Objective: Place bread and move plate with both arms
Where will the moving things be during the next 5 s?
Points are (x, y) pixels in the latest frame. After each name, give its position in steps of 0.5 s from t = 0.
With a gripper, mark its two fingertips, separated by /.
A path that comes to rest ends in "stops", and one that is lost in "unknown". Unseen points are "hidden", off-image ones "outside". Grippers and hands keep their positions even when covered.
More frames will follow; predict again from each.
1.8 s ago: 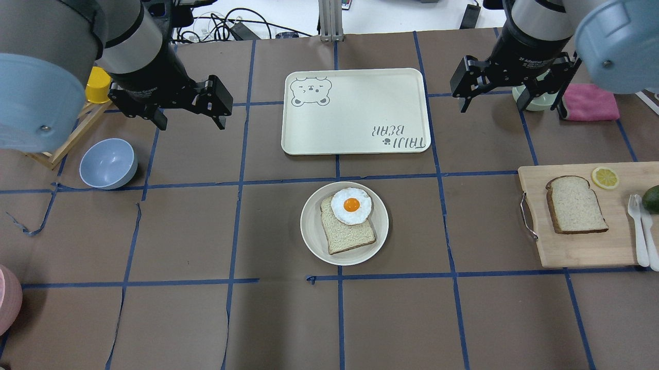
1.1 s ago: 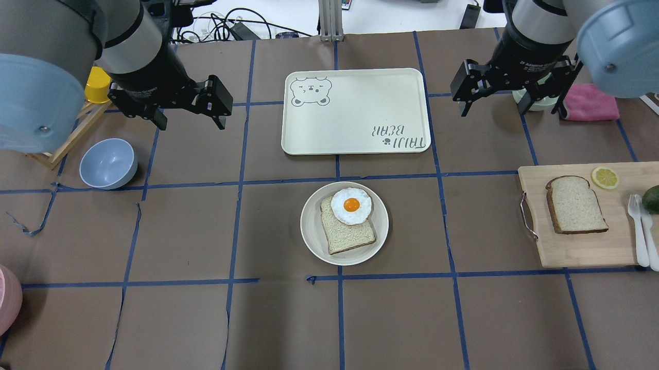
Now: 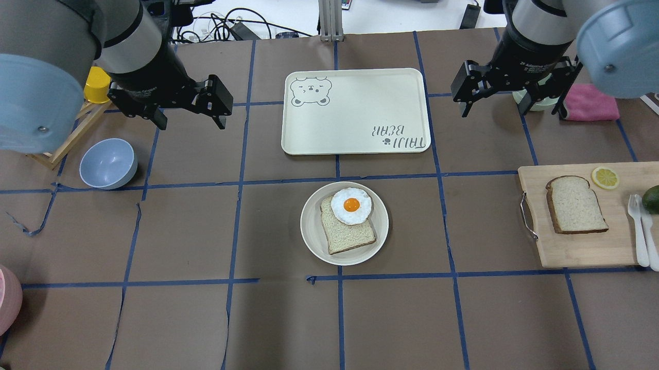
robot's right gripper: (465, 112)/(519, 111) (466, 114)/(520, 112) (466, 114)/(520, 113) (465, 115)/(519, 114) (467, 115)/(520, 114) (484, 111)/(537, 113) (511, 107)/(561, 113) (531, 122)/(575, 131) (537, 158)/(576, 169) (534, 175)/(570, 185) (538, 182)/(569, 191)

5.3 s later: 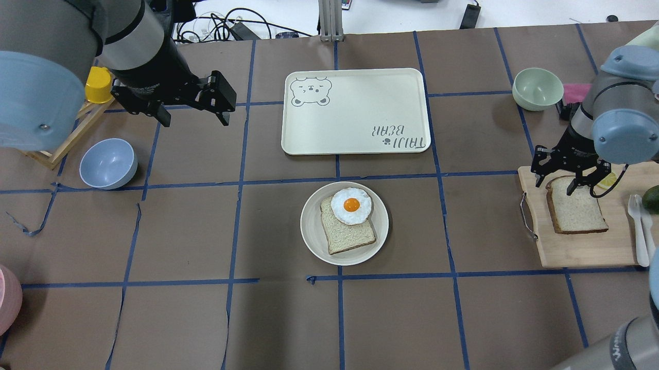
plain bread slice: (576, 205) (576, 205) (575, 205) (573, 205) (571, 197) (569, 187) (553, 173) (493, 172) (423, 180) (373, 203) (352, 212)
robot's right gripper: (539, 183)/(568, 191) (540, 184)/(568, 191) (546, 187)/(560, 190) (550, 188)/(552, 188) (555, 183)/(557, 184) (563, 169)/(565, 170) (545, 148)/(546, 148) (475, 142)/(477, 143) (411, 156)/(412, 157) (357, 182)/(359, 182) (337, 192)/(338, 192)

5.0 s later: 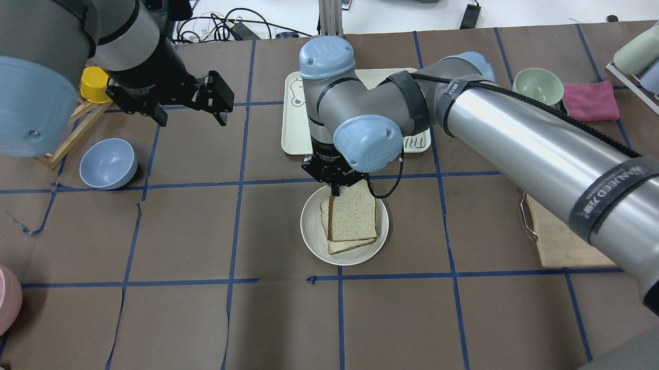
robot's left gripper: (169, 122)/(223, 121) (169, 123)/(223, 121) (169, 123)/(223, 121) (169, 124)/(223, 122) (175, 131)/(228, 129) (195, 143)/(243, 138) (248, 169)/(291, 163) (266, 199)/(306, 193) (271, 216)/(308, 210) (277, 224)/(311, 218) (285, 227)/(315, 221)
robot's right gripper: (337, 192)/(338, 192) (333, 192)/(335, 193) (318, 180)/(351, 184) (347, 154)/(388, 155) (405, 133)/(449, 134) (451, 134)/(501, 133) (461, 121)/(513, 120) (464, 119)/(517, 118) (466, 122)/(521, 121) (467, 133)/(522, 130) (467, 134)/(522, 131)

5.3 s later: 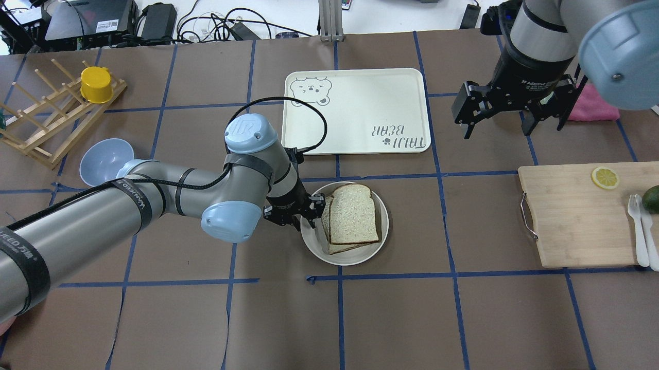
plain bread slice: (353, 215) (358, 207) (362, 200) (362, 181) (364, 150) (366, 118) (364, 100) stops
round white plate: (344, 223) (348, 216) (352, 208) (353, 190) (354, 159) (356, 128) (354, 108) stops
pale bread slice: (347, 224) (351, 216) (355, 208) (355, 190) (356, 159) (358, 128) (356, 108) stops
robot's left gripper: (296, 227)/(316, 223) (311, 224)/(314, 224) (313, 215)/(315, 214) (311, 203)/(312, 203) (311, 177)/(312, 176) (314, 140)/(315, 140) (314, 115)/(316, 114) (313, 107)/(314, 107) (315, 111)/(316, 110) (314, 112)/(316, 111) (297, 106)/(316, 101)

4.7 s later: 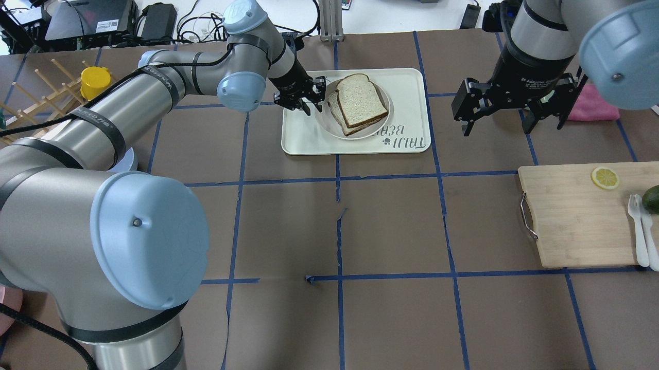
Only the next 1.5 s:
robot's left gripper: (311, 111)/(318, 108) (281, 101)/(304, 97) (237, 101)/(271, 101) (195, 117)/(244, 118)

